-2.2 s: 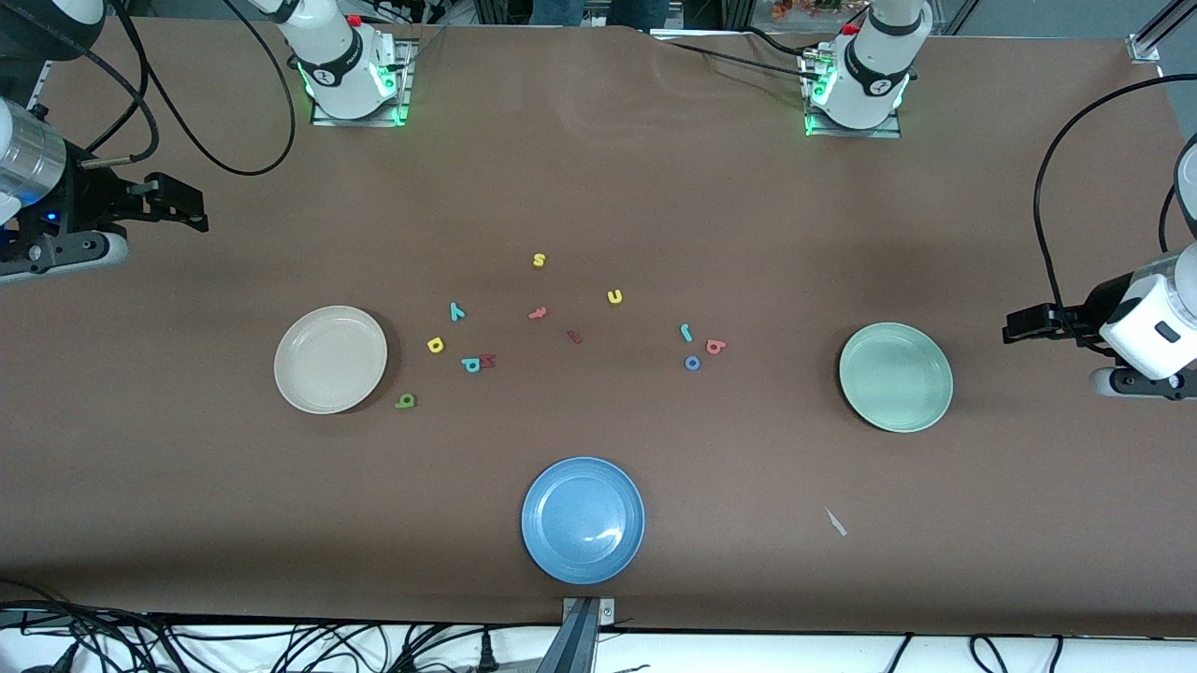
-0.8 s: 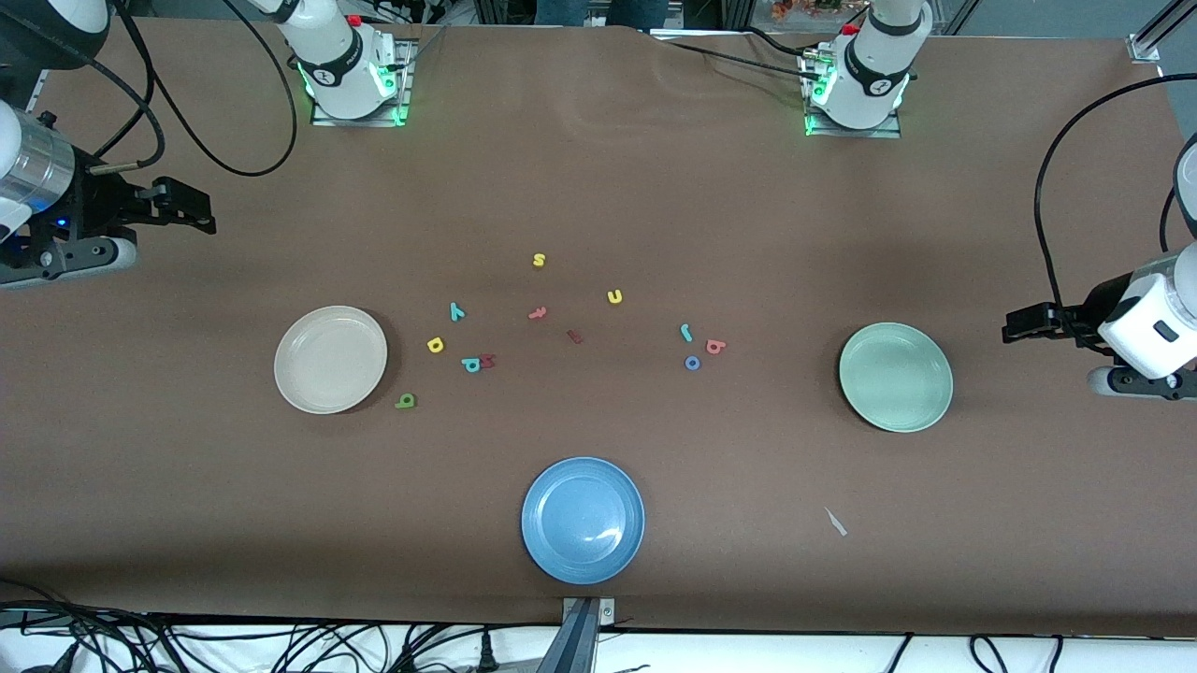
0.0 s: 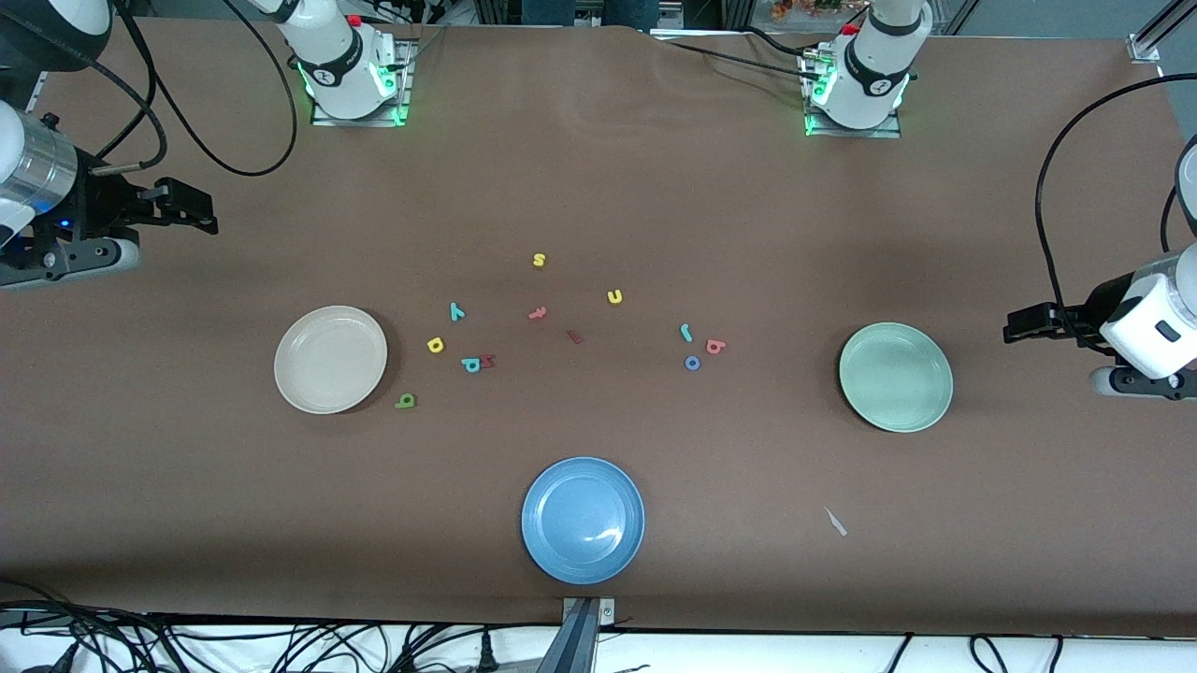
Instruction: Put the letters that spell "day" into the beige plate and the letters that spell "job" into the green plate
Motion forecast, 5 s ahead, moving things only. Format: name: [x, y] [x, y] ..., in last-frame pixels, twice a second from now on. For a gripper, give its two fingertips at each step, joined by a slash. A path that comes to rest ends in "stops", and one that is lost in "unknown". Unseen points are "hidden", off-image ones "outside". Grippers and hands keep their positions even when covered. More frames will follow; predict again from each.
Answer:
robot's left gripper: [1007, 335]/[1075, 338] [1007, 335]/[1075, 338] [1011, 335]/[1079, 338] [1011, 335]/[1080, 338] [1010, 335]/[1079, 338] [1009, 335]/[1078, 339] [1008, 335]/[1077, 339] [1007, 337]/[1075, 341] [1007, 338]/[1075, 342] [1007, 338]/[1075, 342] [977, 342]/[1044, 339]

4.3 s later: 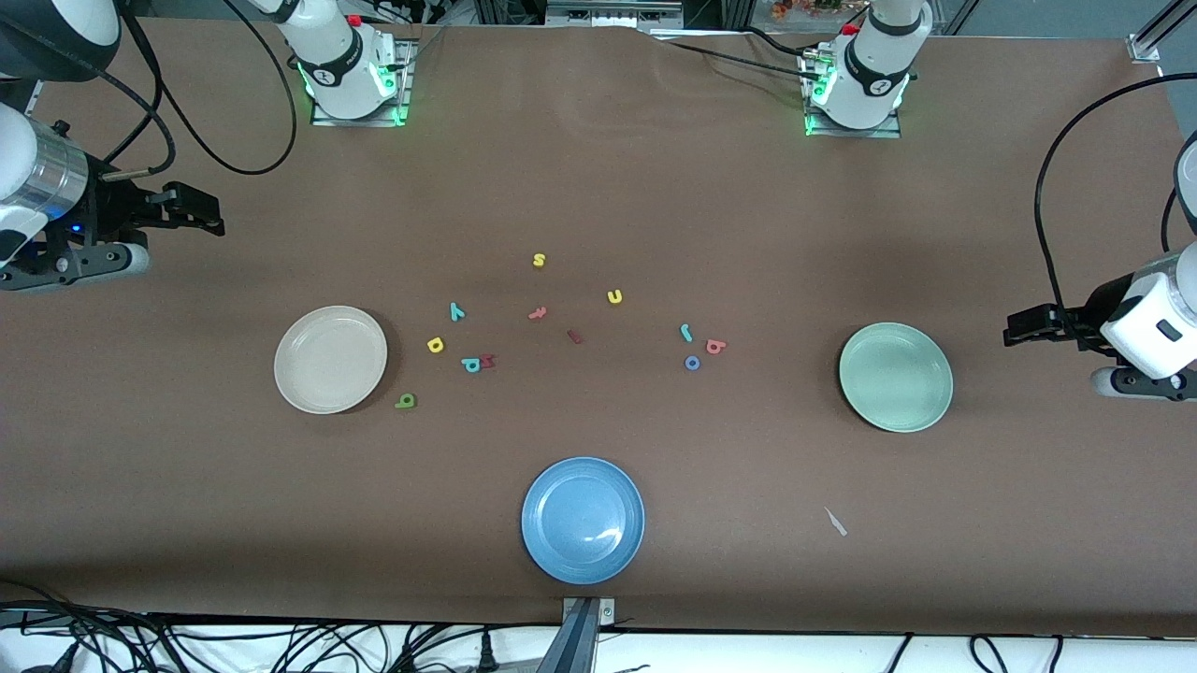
robot's left gripper: [1007, 338]/[1075, 342] [999, 340]/[1067, 341] [885, 344]/[948, 331] [790, 361]/[841, 341] [739, 364]/[775, 329] [721, 377]/[746, 336] [708, 371]/[728, 334] [700, 359]/[717, 330] [701, 357]/[713, 335] [704, 353]/[710, 342] [738, 370]/[745, 359]
robot's right gripper: [149, 242]/[219, 229] [149, 243]/[219, 230] [158, 248]/[227, 234] [169, 252]/[237, 237] [200, 277]/[265, 260] [283, 312]/[343, 298] [377, 301]/[432, 290] [415, 300]/[465, 287] [430, 310]/[476, 295] [440, 313]/[483, 299] [447, 315]/[484, 302]

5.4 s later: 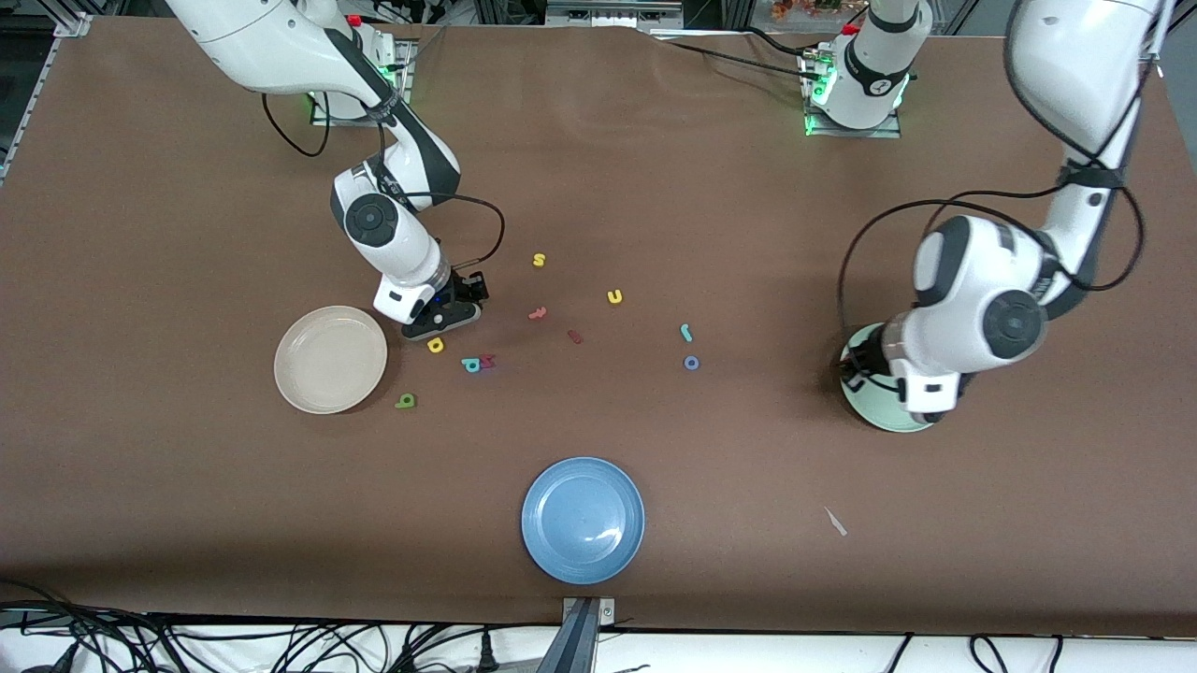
robot's left gripper: [837, 366]/[846, 355] [871, 355]/[881, 346] [860, 368]/[884, 345] [788, 389]/[824, 353] [679, 367]/[719, 340] [683, 368]/[713, 350] [672, 370]/[700, 352] [673, 369]/[698, 353] [678, 366]/[690, 358] [700, 382]/[710, 375] [837, 381]/[849, 372]
robot's right gripper: [447, 316]/[478, 305] [448, 317]/[470, 310] [454, 316]/[467, 311] [452, 317]/[465, 313] [435, 317]/[448, 313] [379, 336]/[392, 331] [325, 351]/[338, 344] [323, 352]/[345, 339] [397, 345]/[420, 335] [415, 350]/[437, 341] [423, 350]/[445, 340]

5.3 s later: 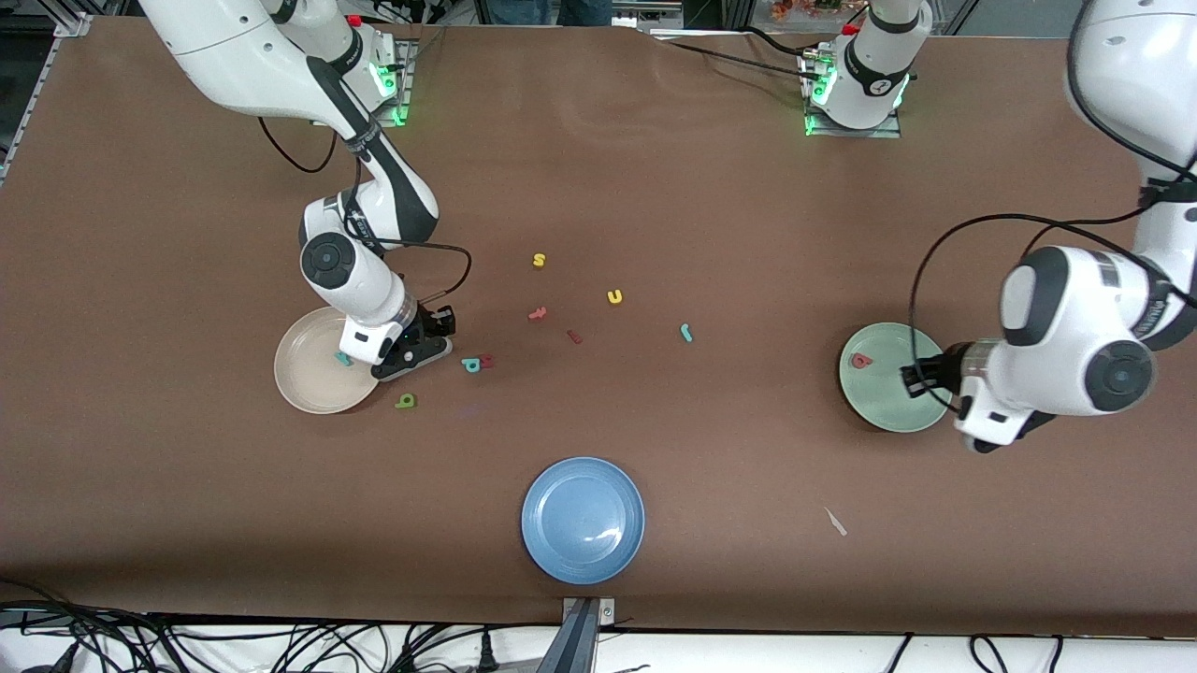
robot's left gripper: [905, 370]/[918, 364] [906, 361]/[919, 357] [893, 370]/[924, 359] [785, 365]/[831, 340] [696, 356]/[736, 330] [668, 334]/[703, 313] [676, 337]/[703, 320] [680, 336]/[693, 327] [689, 338]/[692, 336] [791, 357]/[794, 354] [906, 331]/[910, 330]
robot's right gripper: [424, 351]/[446, 341] [428, 351]/[445, 344] [430, 352]/[443, 346] [398, 339]/[412, 332] [335, 349]/[348, 341] [329, 354]/[361, 334] [360, 378]/[392, 359] [391, 405]/[423, 388] [394, 411]/[425, 395] stops

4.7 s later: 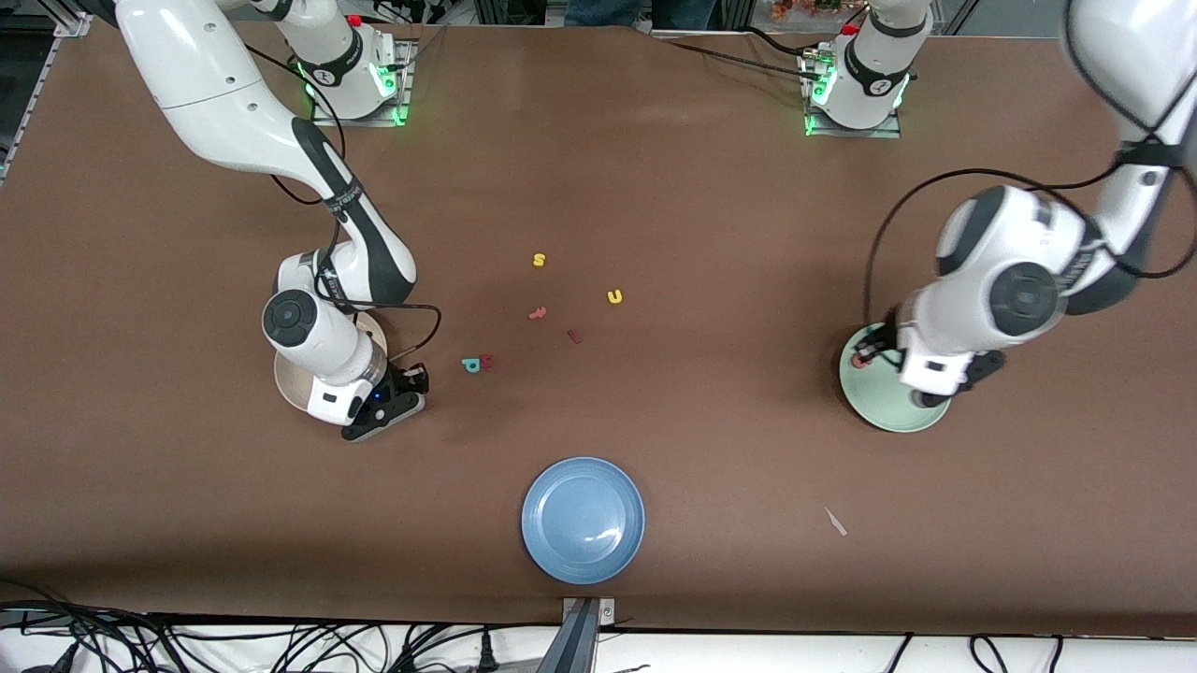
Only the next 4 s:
robot's left gripper: [861, 341]/[865, 339] [902, 329]/[906, 327] [884, 342]/[899, 337] [923, 364]/[977, 346] [1013, 344]/[1082, 326] [1046, 329]/[1122, 319] [1006, 330]/[1075, 324] [994, 329]/[1064, 324] [951, 325]/[1025, 319]
robot's right gripper: [401, 412]/[420, 402] [399, 410]/[417, 401] [371, 393]/[389, 383] [297, 366]/[315, 355] [287, 367]/[322, 344] [263, 358]/[315, 336] [199, 279]/[264, 262] [165, 253]/[234, 238] [158, 255]/[228, 239]

